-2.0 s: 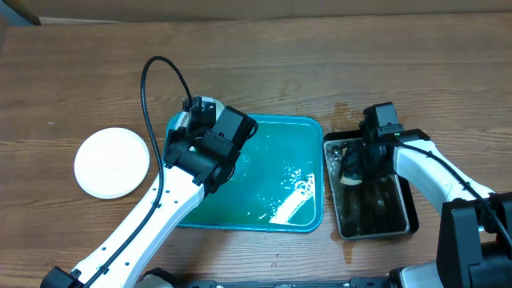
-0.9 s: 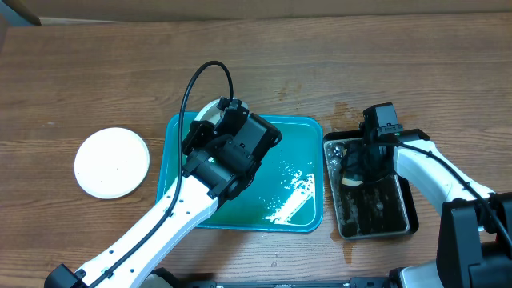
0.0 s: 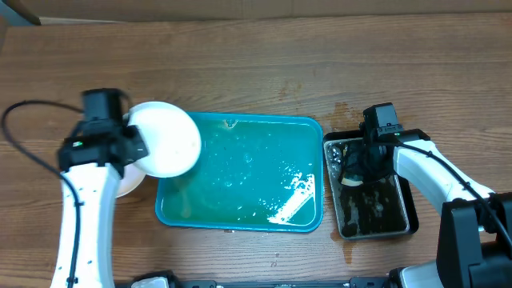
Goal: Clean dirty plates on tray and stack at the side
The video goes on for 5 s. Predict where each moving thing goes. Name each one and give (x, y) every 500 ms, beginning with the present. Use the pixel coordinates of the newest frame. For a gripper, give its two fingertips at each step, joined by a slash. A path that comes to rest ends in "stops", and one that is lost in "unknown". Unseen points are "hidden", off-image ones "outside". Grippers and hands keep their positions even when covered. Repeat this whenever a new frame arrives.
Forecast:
white plate: (164, 139) (120, 150) (112, 162) stops
black water tray: (370, 185) (370, 185) (370, 185) (370, 185) (370, 185) (370, 185) (370, 181) (368, 175) (367, 170) stops
green and yellow sponge: (354, 168) (354, 168) (354, 168) (354, 168) (354, 168) (354, 168) (353, 165) (352, 159) (350, 154) stops
robot's left gripper: (123, 149)/(123, 149) (86, 170)/(86, 170) (74, 186)/(92, 167) (107, 166)/(127, 150) (147, 158)/(174, 149) (162, 162)/(185, 157) stops
robot's right gripper: (353, 167)/(355, 168) (353, 168)/(355, 169) (353, 168)/(356, 169) (352, 168)/(367, 170) (352, 160)/(376, 164) (356, 146)/(357, 146) (352, 144)/(352, 144) (346, 129)/(346, 129) (344, 122)/(344, 122) (353, 157)/(353, 157) (361, 193)/(361, 193)

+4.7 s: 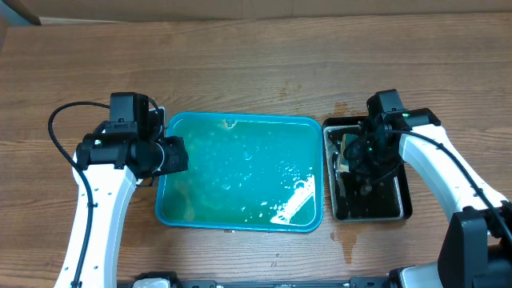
robot's right gripper: (357, 174)/(357, 174) (364, 208)/(364, 208) (365, 216)/(365, 216) (379, 222)/(379, 222) (377, 225)/(377, 225) (376, 223)/(376, 223) (378, 226)/(378, 227) (360, 220)/(361, 220) (315, 227)/(316, 227) (304, 238)/(304, 238) (301, 237)/(301, 237)

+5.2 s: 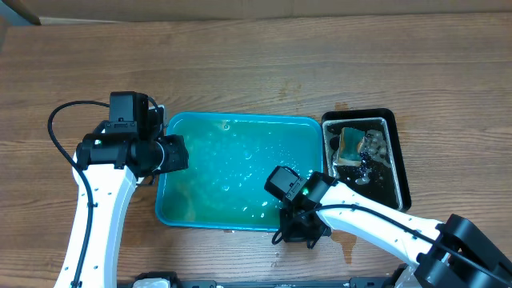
teal tray: (241, 172) (241, 172) (241, 171) (241, 169) (241, 168) (241, 168) (241, 167) (241, 162) stops
robot's left gripper: (162, 160)/(185, 155) (162, 160)/(185, 155) (162, 160)/(185, 155) (162, 160)/(185, 155) (162, 160)/(185, 155) (162, 160)/(185, 155) (162, 160)/(185, 155) (162, 160)/(185, 155) (162, 160)/(185, 155) (161, 160)/(186, 155) (155, 169)/(193, 161)
robot's right gripper: (299, 237)/(299, 237) (300, 240)/(300, 240) (300, 239)/(300, 239) (302, 231)/(302, 231) (277, 235)/(277, 235) (252, 234)/(252, 234) (249, 229)/(249, 229) (250, 222)/(250, 222) (248, 218)/(248, 218) (255, 219)/(256, 219) (279, 152)/(314, 153)

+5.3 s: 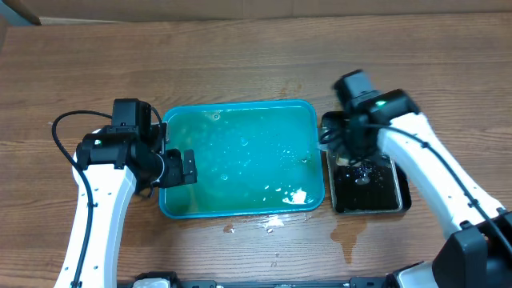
robot's left gripper: (153, 181)/(194, 173) (148, 183)/(191, 175) (128, 192)/(177, 189) (127, 196)/(177, 193) (129, 201)/(177, 198) stops
robot's right gripper: (326, 148)/(366, 158) (343, 144)/(385, 155) (364, 168)/(410, 175) (371, 170)/(418, 177) (375, 170)/(423, 178) (383, 154)/(428, 152) (365, 171)/(408, 158) (362, 174)/(404, 164) (373, 168)/(416, 166) stops

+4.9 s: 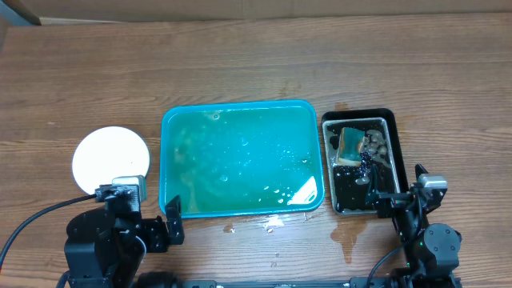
robot's left gripper: (129, 201)/(178, 198) (129, 201)/(178, 198) (129, 201)/(178, 198) (129, 201)/(178, 198) (129, 201)/(178, 198) (129, 201)/(178, 198) (127, 201)/(176, 198) (137, 190)/(182, 188) (137, 162)/(184, 164) (151, 167)/(194, 172) (151, 167)/(194, 172)

